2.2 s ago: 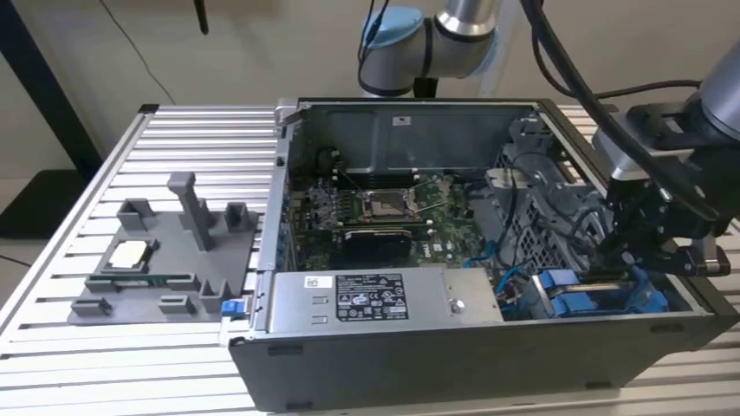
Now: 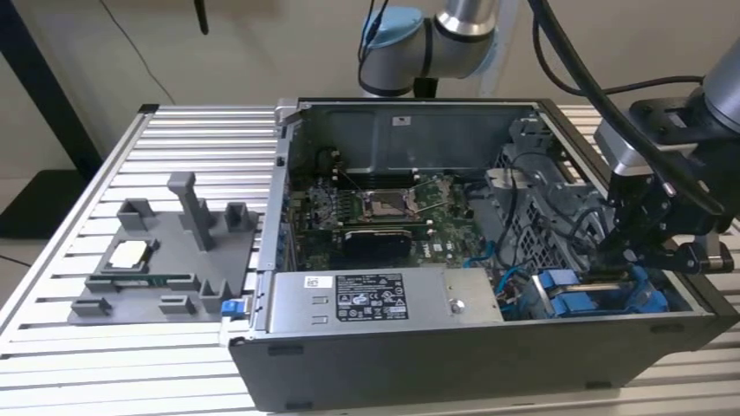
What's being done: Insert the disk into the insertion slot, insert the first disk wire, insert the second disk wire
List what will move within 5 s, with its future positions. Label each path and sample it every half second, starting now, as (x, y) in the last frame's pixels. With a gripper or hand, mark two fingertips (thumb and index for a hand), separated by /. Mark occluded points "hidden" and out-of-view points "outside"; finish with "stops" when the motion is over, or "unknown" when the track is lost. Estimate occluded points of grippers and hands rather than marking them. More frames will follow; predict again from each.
black disk wire with connector: (573, 224) (573, 224) (573, 224) (573, 224) (573, 224) (573, 224) hidden hidden (565, 213) stops
human hand on the left: outside outside outside outside outside (624, 263)/(615, 228) (643, 236)/(624, 194) (654, 223)/(631, 178) (633, 265)/(629, 230) (580, 279)/(574, 235) (556, 281)/(541, 230)
gripper: (610, 248)/(615, 259) (610, 248)/(615, 259) (617, 238)/(623, 249) (619, 235)/(625, 246) (621, 221)/(627, 233) (626, 171)/(635, 181) (631, 136)/(641, 146) (631, 135)/(641, 145) (636, 139)/(636, 140) stops

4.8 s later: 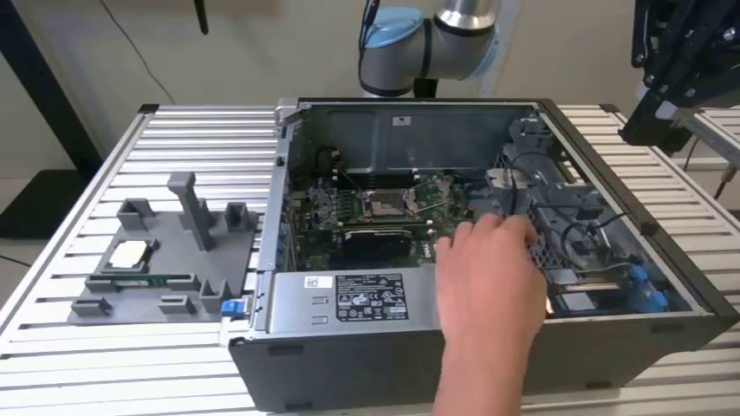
hard disk in blue caddy: (585, 300) (604, 286) (616, 268) (617, 244) (618, 220) (629, 193) (646, 164) (659, 140) (656, 140) (651, 142) (649, 142)
human hand on the left: (543, 283)/(533, 231) (576, 278)/(554, 229) (595, 264)/(565, 219) (595, 237)/(560, 198) (595, 211)/(556, 177) (614, 175)/(573, 141) (644, 133)/(605, 96) (668, 98)/(631, 57) (666, 96)/(630, 52) (665, 97)/(629, 52) outside
gripper: (636, 139)/(636, 140) (636, 139)/(636, 140) (636, 139)/(636, 140) (636, 139)/(636, 140) (636, 139)/(636, 140) (630, 134)/(643, 146) (624, 127)/(650, 152) (623, 124)/(654, 154) (624, 126)/(651, 152) (627, 131)/(646, 149) (627, 131)/(646, 149)

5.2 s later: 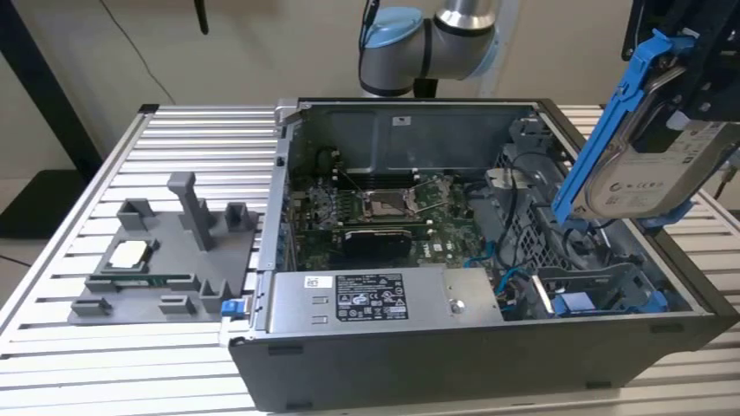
hard disk in blue caddy: (649, 142) (647, 146) (646, 149) (644, 153) (641, 161) (636, 171) (631, 180) (627, 188) (623, 196) stops
gripper: (627, 131)/(645, 149) (627, 135)/(645, 152) (627, 136)/(645, 154) (627, 141)/(645, 159) (624, 150)/(641, 168) (619, 159)/(636, 178) (614, 168)/(630, 187) (611, 176)/(626, 194) (607, 184)/(622, 203) (605, 190)/(619, 208) (605, 190)/(619, 209)

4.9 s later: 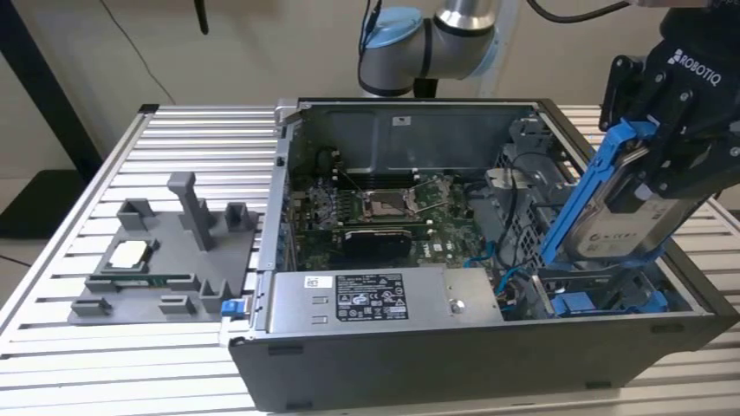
hard disk in blue caddy: (621, 201) (620, 202) (619, 205) (619, 208) (621, 213) (623, 223) (620, 230) (616, 236) (613, 243) (593, 284) (585, 300)
gripper: (605, 190)/(619, 208) (604, 190)/(619, 209) (603, 192)/(618, 211) (602, 195)/(617, 214) (605, 200)/(619, 218) (608, 209)/(622, 228) (606, 217)/(621, 236) (603, 222)/(617, 242) (598, 229)/(612, 248) (595, 230)/(611, 253) (598, 221)/(616, 247)

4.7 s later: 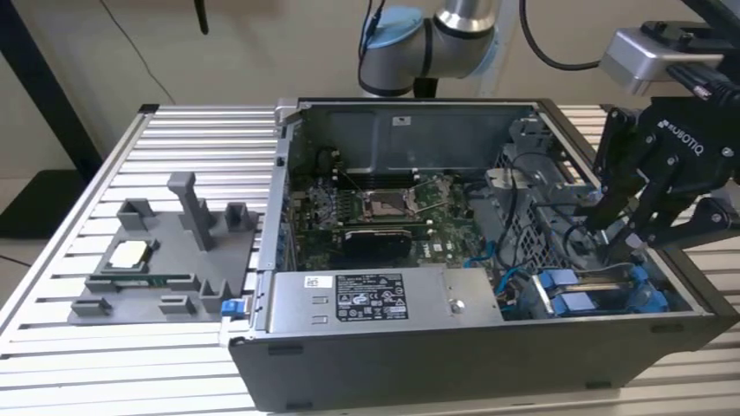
gripper: (595, 227)/(613, 253) (598, 218)/(616, 245) (594, 210)/(611, 236) (588, 201)/(604, 227) (584, 194)/(599, 218) (584, 194)/(598, 218) (583, 198)/(595, 218) (583, 201)/(592, 216) stops

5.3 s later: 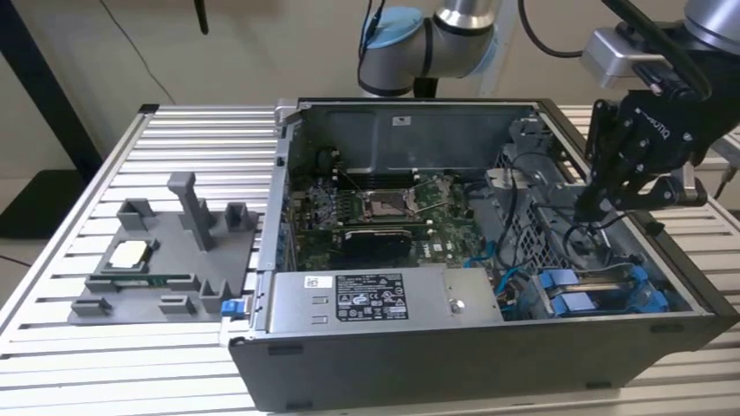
gripper: (585, 209)/(589, 216) (584, 212)/(588, 219) (583, 216)/(587, 223) (582, 220)/(586, 227) (581, 223)/(586, 230) (581, 223)/(585, 230) (581, 223)/(585, 230) (582, 225)/(586, 232) (583, 229)/(587, 236) (589, 234)/(593, 241) (600, 238)/(604, 245)

